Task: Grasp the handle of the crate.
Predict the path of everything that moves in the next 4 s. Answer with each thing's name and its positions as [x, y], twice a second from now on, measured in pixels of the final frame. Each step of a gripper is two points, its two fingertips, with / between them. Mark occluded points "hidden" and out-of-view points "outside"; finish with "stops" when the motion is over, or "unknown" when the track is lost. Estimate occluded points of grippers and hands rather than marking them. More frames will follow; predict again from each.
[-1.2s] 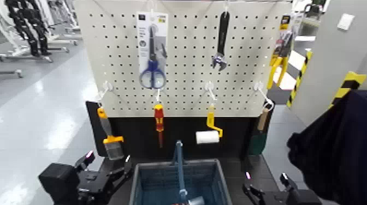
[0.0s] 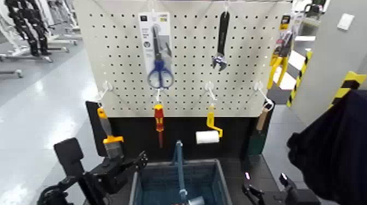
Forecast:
left gripper: [120, 156]/[144, 155] [139, 158]/[157, 155] [157, 159]/[170, 155] [169, 157]/[177, 154] [180, 157]/[185, 155] [183, 160]/[186, 158] [185, 161]/[188, 159] [187, 168]/[190, 165] [187, 171]/[191, 169]

